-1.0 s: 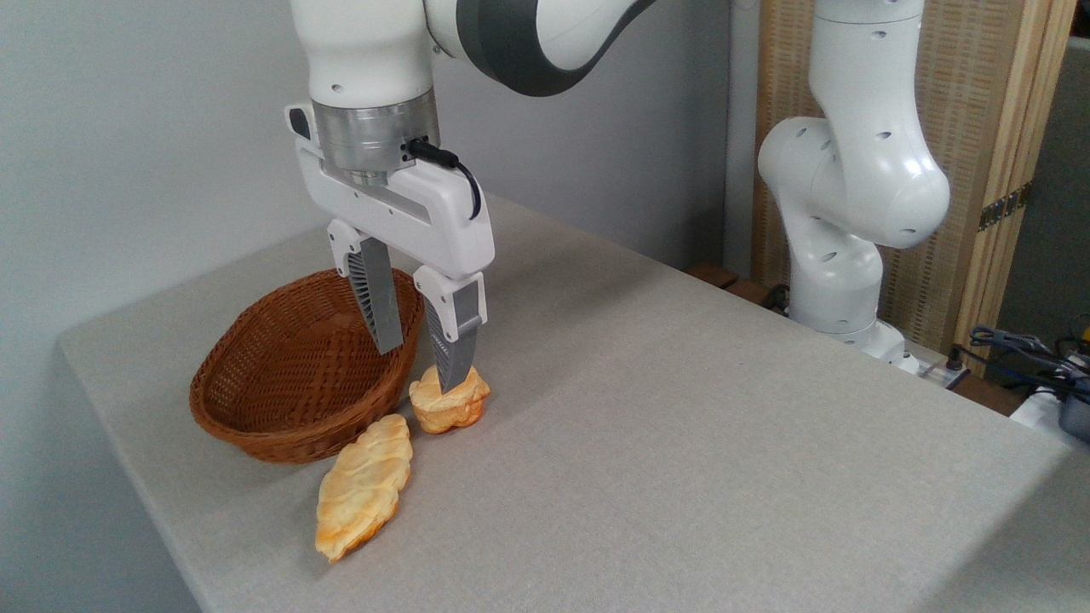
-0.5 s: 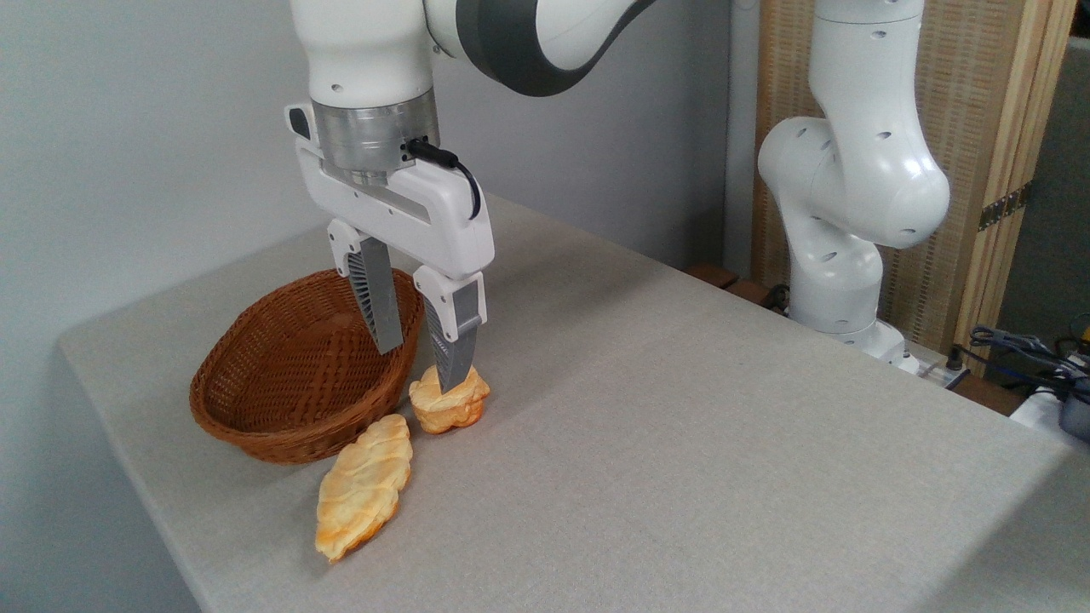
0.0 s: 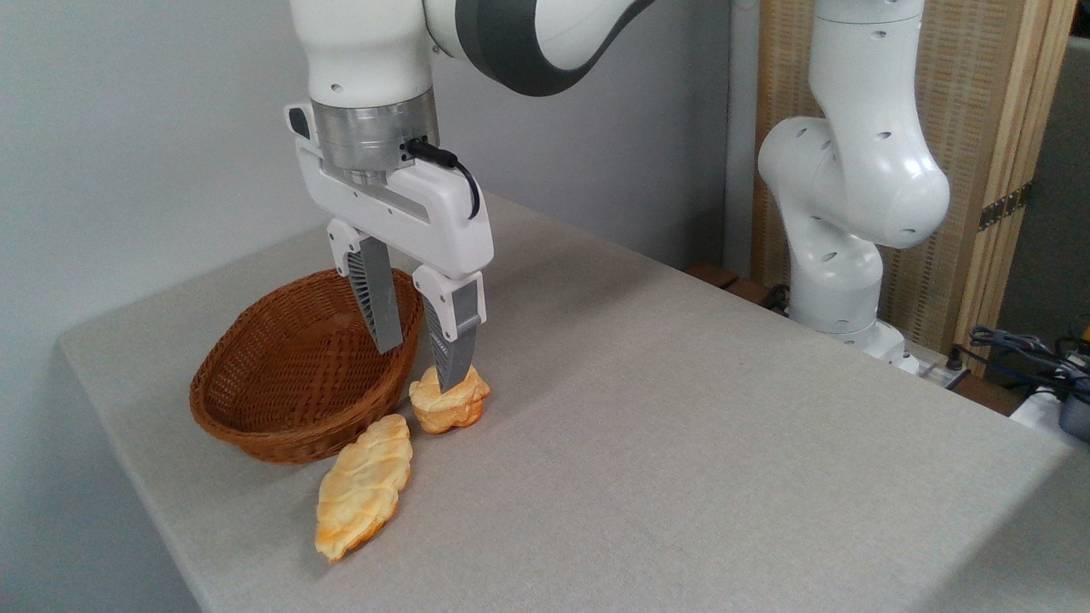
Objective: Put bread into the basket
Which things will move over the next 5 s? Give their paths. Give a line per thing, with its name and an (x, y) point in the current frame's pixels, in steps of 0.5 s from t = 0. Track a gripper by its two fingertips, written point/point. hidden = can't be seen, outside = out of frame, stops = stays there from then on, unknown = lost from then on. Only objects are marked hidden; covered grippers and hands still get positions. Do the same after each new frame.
small round bread: (450, 397) (450, 397) (450, 397) (450, 396) (451, 396) (451, 395) (451, 389) (433, 359) (351, 325) (311, 368) (307, 376)
robot gripper: (390, 349)/(451, 388) (387, 344)/(446, 383) (395, 341)/(446, 383) (413, 347)/(445, 394) (434, 356)/(443, 409) (454, 364)/(441, 423) (456, 368)/(444, 414) (438, 338)/(431, 372) (355, 308)/(355, 339) (318, 344)/(313, 382) (320, 333)/(319, 387)

